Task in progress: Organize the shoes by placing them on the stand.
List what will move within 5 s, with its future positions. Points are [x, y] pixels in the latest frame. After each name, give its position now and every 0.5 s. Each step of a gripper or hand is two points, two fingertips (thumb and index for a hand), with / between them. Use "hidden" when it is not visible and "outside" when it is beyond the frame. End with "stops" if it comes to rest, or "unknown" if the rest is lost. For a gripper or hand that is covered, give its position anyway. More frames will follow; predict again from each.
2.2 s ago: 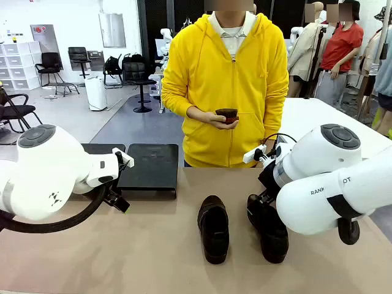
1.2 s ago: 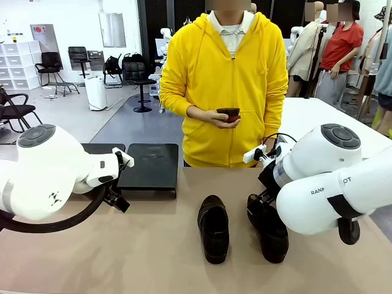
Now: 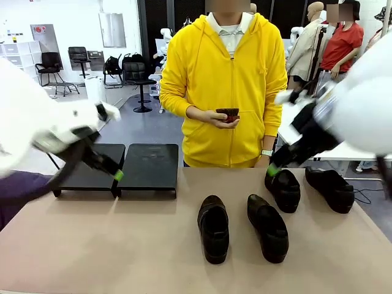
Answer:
black leather shoe: [284, 189] [284, 189] [284, 189] [284, 189] [284, 189] [280, 174] [246, 145] [239, 140] [231, 135] stops
brown shoe brush: [228, 116] [227, 115] [227, 113] [224, 114] [221, 115] [219, 116] [213, 117] [214, 117] [216, 117] [216, 116] [208, 110]
hand on the left: [227, 116]/[239, 120] [226, 115]/[238, 119] [225, 115]/[237, 119] [222, 115]/[234, 120] [218, 116]/[230, 122] [216, 117]/[228, 122] [210, 116]/[222, 121] [212, 116]/[224, 116] [215, 116]/[227, 111] [215, 112]/[227, 109] [208, 102]/[216, 106]
hand on the right: [255, 168]/[259, 176] [256, 157]/[258, 166] [258, 146]/[257, 156] [274, 165]/[280, 172] [291, 184]/[302, 189] [290, 165]/[299, 171] [253, 134]/[263, 158] [247, 129]/[254, 153] [240, 124]/[245, 148] stops
robot's left gripper: [120, 179]/[97, 168] [90, 154]/[67, 143] [78, 158]/[58, 149] [8, 162]/outside stops
robot's right gripper: [295, 165]/[270, 173] [353, 142]/[319, 151] [361, 143]/[328, 151] outside outside outside [372, 164]/[334, 167] [382, 161]/[344, 162] outside [359, 170]/[324, 164] [338, 169]/[306, 162]

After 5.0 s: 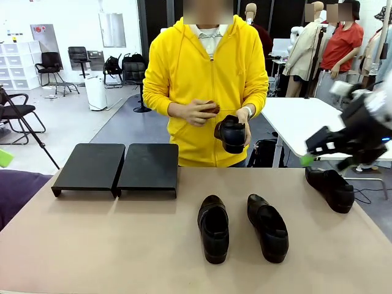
black leather shoe: [231, 134] [230, 132] [234, 133] [263, 155] [285, 177] [288, 190] stops
brown shoe brush: [208, 110] [203, 116] [205, 116] [214, 119] [221, 123] [221, 127] [212, 141] [205, 146] stops
hand on the left: [208, 102]/[216, 106] [203, 109]/[211, 117] [206, 110]/[213, 117] [215, 112]/[222, 121] [222, 116]/[228, 125] [223, 119]/[228, 129] [215, 135]/[218, 145] [209, 141]/[212, 150] [206, 139]/[209, 148] stops
hand on the right: [241, 123]/[246, 145] [239, 121]/[245, 144] [243, 122]/[248, 145] [274, 147]/[281, 164] [297, 171]/[306, 182] [301, 186]/[309, 191] [278, 170]/[285, 176] [245, 160]/[249, 166] [249, 159]/[252, 168] outside outside
robot's right gripper: [338, 169]/[306, 162] outside/[380, 166] [331, 184]/[302, 184] outside/[379, 173] outside outside [332, 186]/[304, 189] [260, 213]/[228, 213] [259, 225]/[228, 225] [246, 231]/[217, 226] [245, 236]/[216, 230]

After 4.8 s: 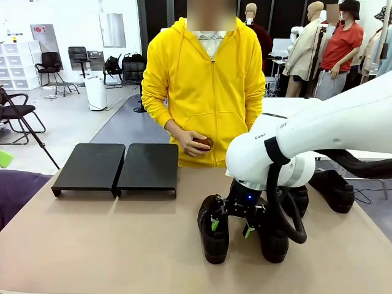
black leather shoe: [214, 229] [214, 229] [215, 229] [214, 228] [222, 236] [204, 239] [175, 247] [158, 252] stops
black leather shoe: [331, 189] [331, 189] [331, 189] [331, 189] [331, 189] [331, 189] [331, 189] [331, 186] [332, 179] [323, 169] [279, 151]
brown shoe brush: [203, 145] [206, 144] [222, 145] hidden [236, 145] [225, 142] [223, 143] [221, 143] hidden hidden hidden
hand on the left: [206, 138]/[209, 148] [210, 137]/[214, 147] [225, 138]/[227, 148] [233, 136]/[235, 147] [238, 137]/[241, 148] [227, 135]/[230, 146] [225, 137]/[227, 147] [223, 137]/[224, 147] [220, 137]/[222, 147] [216, 136]/[218, 146] [212, 136]/[214, 147]
robot's right gripper: [245, 235]/[216, 229] [241, 236]/[220, 232] [233, 237]/[226, 235] [229, 233]/[228, 233] [241, 245]/[240, 245] [222, 249]/[220, 249] [176, 264]/[174, 264] [171, 260]/[169, 260] [175, 256]/[162, 254] [210, 236]/[177, 233] [224, 234]/[188, 235]

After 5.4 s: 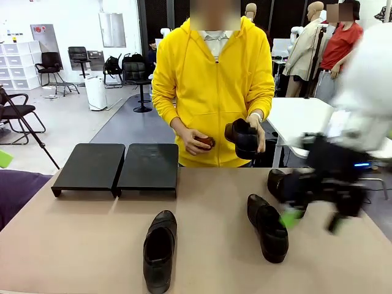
black leather shoe: [243, 137] [239, 135] [239, 135] [243, 134] [252, 136] [251, 135] stops
brown shoe brush: [205, 143] [203, 143] [204, 135] [221, 116] [235, 116] [235, 116] stops
hand on the left: [208, 137]/[211, 147] [205, 136]/[208, 146] [206, 128]/[209, 137] [221, 113]/[232, 106] [235, 115]/[247, 108] [236, 114]/[247, 107] stops
hand on the right: [252, 129]/[259, 151] [250, 126]/[255, 149] [250, 126]/[255, 149] [254, 126]/[259, 149] [263, 128]/[268, 151] [263, 127]/[266, 150] [262, 126]/[265, 149] [262, 126]/[265, 149] [262, 126]/[265, 148] stops
robot's left gripper: [8, 163]/outside [8, 163]/outside [8, 163]/outside [8, 163]/outside [55, 178]/[33, 175] [187, 230]/[153, 231] [181, 224]/[148, 224] [195, 227]/[162, 229] [195, 247]/[162, 249] [193, 255]/[160, 256] [183, 258]/[164, 258]
robot's right gripper: [315, 231]/[275, 224] outside outside outside stops

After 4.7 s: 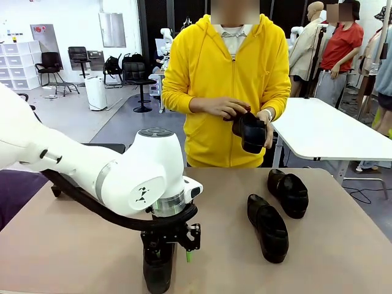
black leather shoe: [160, 251] [156, 252] [148, 248] [101, 218] [45, 195] [35, 187] [22, 164] [46, 143] [66, 153] [68, 158] [70, 161]
robot's left gripper: [190, 257]/[162, 258] [178, 259]/[166, 259] [165, 260]/[163, 259] [119, 226]/[117, 225] [32, 199]/[30, 199] [46, 207]/[44, 206] [25, 182]/[24, 182] [55, 146]/[54, 146] [69, 159]/[68, 159] [71, 163]/[70, 163] [77, 160]/[69, 159]

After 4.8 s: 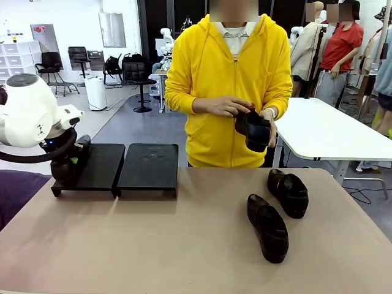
black leather shoe: [254, 130] [254, 130] [253, 129] [252, 129] [250, 128] [249, 128] [248, 127] [246, 126] [245, 126] [257, 129] [304, 154]
brown shoe brush: [242, 110] [242, 110] [241, 111] [240, 110] [236, 111] [234, 110] [222, 101] [217, 100] [215, 102] [222, 104] [230, 107]
hand on the left: [240, 109]/[252, 105] [239, 109]/[251, 104] [238, 110]/[249, 105] [237, 110]/[249, 105] [233, 109]/[245, 104] [232, 108]/[243, 103] [220, 96]/[229, 99] [215, 95]/[224, 101] [213, 97]/[223, 104] [220, 98]/[230, 106] [229, 100]/[239, 109]
hand on the right: [268, 123]/[270, 146] [268, 123]/[269, 146] [266, 122]/[268, 145] [266, 121]/[268, 144] [262, 120]/[266, 144] [261, 120]/[265, 144] [259, 118]/[264, 143] [256, 115]/[263, 142] [254, 115]/[262, 141] [267, 117]/[276, 145] [319, 148]/[330, 170]
robot's left gripper: [73, 161]/[70, 161] [80, 158]/[64, 156] [89, 160]/[64, 158] [48, 169]/[37, 176] [45, 174]/[34, 184] stops
robot's right gripper: outside outside outside outside outside outside outside outside [391, 224]/[343, 214] outside outside/[382, 179]

